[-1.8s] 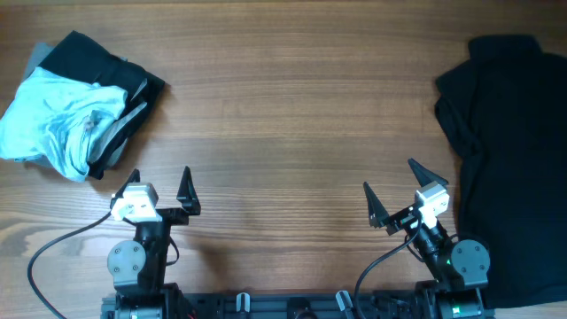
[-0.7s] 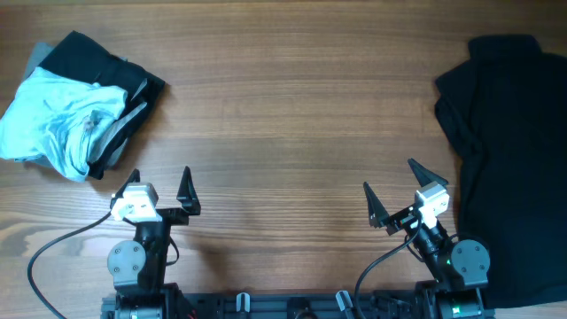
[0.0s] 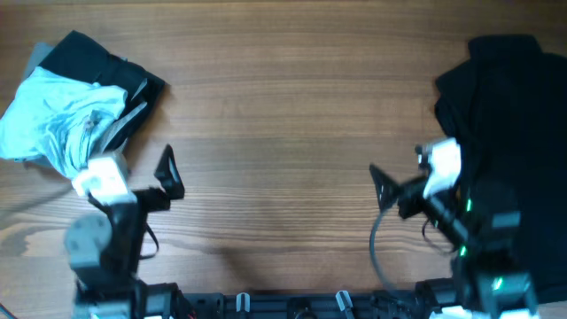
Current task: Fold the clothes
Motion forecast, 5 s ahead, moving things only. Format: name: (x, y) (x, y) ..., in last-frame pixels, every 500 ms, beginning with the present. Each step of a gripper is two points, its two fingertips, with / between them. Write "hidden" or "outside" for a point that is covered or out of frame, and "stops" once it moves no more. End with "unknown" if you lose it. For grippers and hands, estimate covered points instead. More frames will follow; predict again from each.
black T-shirt: (516, 168) (516, 168) (516, 168) (514, 168) (409, 152) (374, 156) (374, 156) (337, 148) (307, 142) (304, 142) (309, 141)
robot's left gripper: (117, 153)/(168, 147) (117, 121)/(167, 107) (129, 120)/(175, 107) (130, 117)/(174, 105) (122, 117)/(168, 103) (166, 92)/(201, 88) (278, 85)/(281, 86) (238, 94)/(242, 95) (186, 107)/(205, 103) (164, 86)/(199, 80) (165, 93)/(202, 86)
robot's right gripper: (373, 163)/(417, 147) (382, 86)/(427, 87) (443, 96)/(464, 107) (431, 107)/(431, 107) (237, 170)/(249, 165) (286, 103)/(315, 96) (384, 103)/(415, 112) (388, 108)/(423, 119) (431, 127)/(454, 141) (434, 128)/(454, 141) (464, 126)/(465, 126)

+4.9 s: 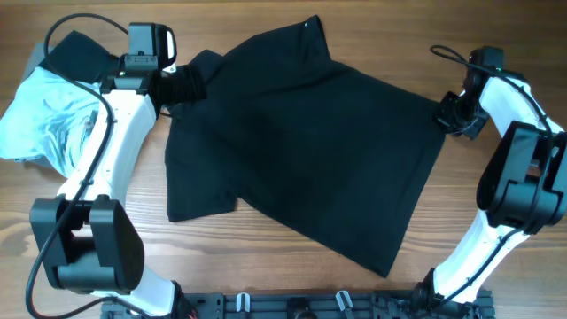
black T-shirt: (306, 141) (325, 141) (344, 141) (353, 141) (323, 141) (304, 141) (337, 145) (346, 146) stops
robot's left gripper: (163, 91)/(200, 84) (176, 99)/(214, 92) (223, 117)/(236, 118) (240, 122)/(240, 122) (180, 136)/(185, 133) (168, 137)/(198, 123) (165, 137)/(201, 120) (201, 170)/(230, 160) (229, 229)/(252, 226) (241, 235)/(242, 235) (236, 234)/(236, 234)
robot's right gripper: (447, 129)/(447, 129) (501, 96)/(522, 113) (489, 107)/(510, 129) (449, 117)/(474, 138) (417, 180)/(439, 200) (408, 183)/(411, 186) (478, 167)/(489, 185) (460, 170)/(476, 195) (442, 188)/(461, 215) (447, 191)/(468, 223) (465, 224)/(479, 249)

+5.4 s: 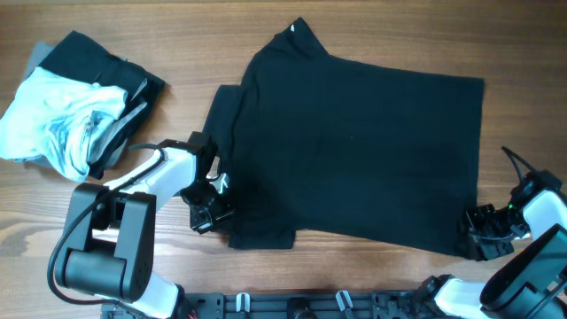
black T-shirt: (346, 146) (346, 146) (346, 146) (348, 135) (350, 122) (351, 117) (351, 117) (351, 117) (348, 119) (342, 122) (334, 139)
robot's left gripper: (237, 232)/(237, 232) (237, 231)/(238, 230) (237, 229)/(239, 228) (247, 201)/(247, 201) (254, 144)/(254, 144) (246, 120)/(246, 120) (226, 138)/(246, 133) (215, 168)/(237, 163) (214, 160)/(214, 160) (213, 160)/(214, 160) (204, 186)/(204, 186)
robot's right gripper: (458, 234)/(468, 254) (457, 230)/(467, 253) (449, 252)/(450, 255) (462, 220)/(462, 220) (469, 180)/(469, 181) (466, 154)/(466, 155) (455, 145)/(468, 171) (450, 192)/(471, 224) (446, 198)/(464, 226) (452, 186)/(461, 201) (462, 217)/(462, 218)

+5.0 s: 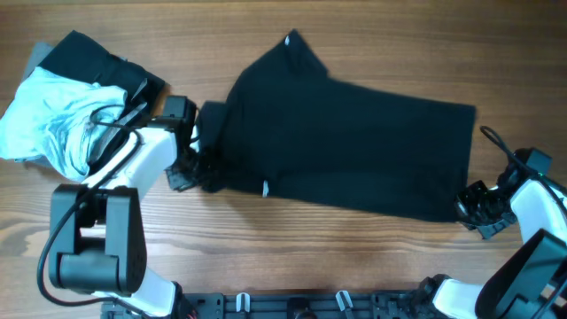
black T-shirt: (335, 139) (329, 144) (323, 143) (329, 145) (330, 145) (330, 145) (330, 145) (333, 156) (334, 160) (334, 160) (325, 157)
robot's left gripper: (206, 183)/(207, 183) (184, 200)/(207, 188) (221, 72)/(241, 72) (217, 175)/(236, 172) (218, 188)/(220, 187) (216, 184)/(219, 184) (215, 184)/(220, 184) (215, 184)/(220, 183) (214, 189)/(215, 189) (248, 105)/(248, 105) (229, 106)/(230, 106)
robot's right gripper: (459, 217)/(460, 218) (474, 196)/(488, 217) (463, 145)/(478, 164) (477, 190)/(501, 224) (466, 168)/(478, 186) (428, 169)/(440, 184) (453, 185)/(469, 209) (471, 224)/(474, 230) (467, 179)/(485, 206) (459, 159)/(477, 182) (435, 158)/(458, 175)

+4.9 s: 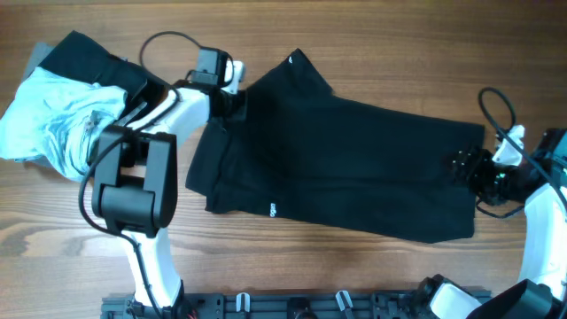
black T-shirt: (334, 160) (265, 133) stops
robot's left gripper: (241, 109)/(241, 109) (171, 103)/(176, 101) (164, 120)/(181, 114) (179, 162)/(197, 155) (183, 162)/(203, 153) (190, 162)/(211, 154) (190, 161)/(211, 154) (190, 161)/(211, 154) (190, 161)/(211, 153) (189, 161)/(212, 152) (193, 148)/(202, 145)
robot's right gripper: (441, 159)/(463, 177) (410, 153)/(431, 163) (386, 157)/(406, 167) (391, 168)/(408, 176) (372, 123)/(393, 126) (373, 139)/(387, 141) (383, 139)/(383, 139) (398, 183)/(398, 183) (396, 165)/(397, 165) (395, 157)/(420, 166) (394, 193)/(406, 199)

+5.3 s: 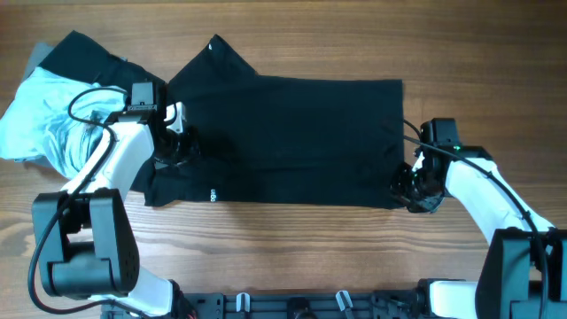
robot's left gripper: (191, 159)/(207, 153) (188, 178)/(210, 169) (186, 175)/(202, 169) (195, 160)/(195, 159) (195, 140)/(202, 137) (225, 126)/(230, 126) (211, 142)/(211, 142) (215, 122)/(215, 122) (172, 163)/(189, 158) (157, 188)/(169, 181) (159, 187)/(169, 181)
robot's right gripper: (392, 195)/(402, 201) (399, 204)/(416, 218) (404, 179)/(424, 193) (405, 176)/(425, 191) (405, 175)/(425, 190) (404, 175)/(425, 190) (404, 175)/(426, 191) (404, 175)/(426, 190) (402, 185)/(424, 201) (391, 208)/(404, 220) (404, 217)/(404, 218)

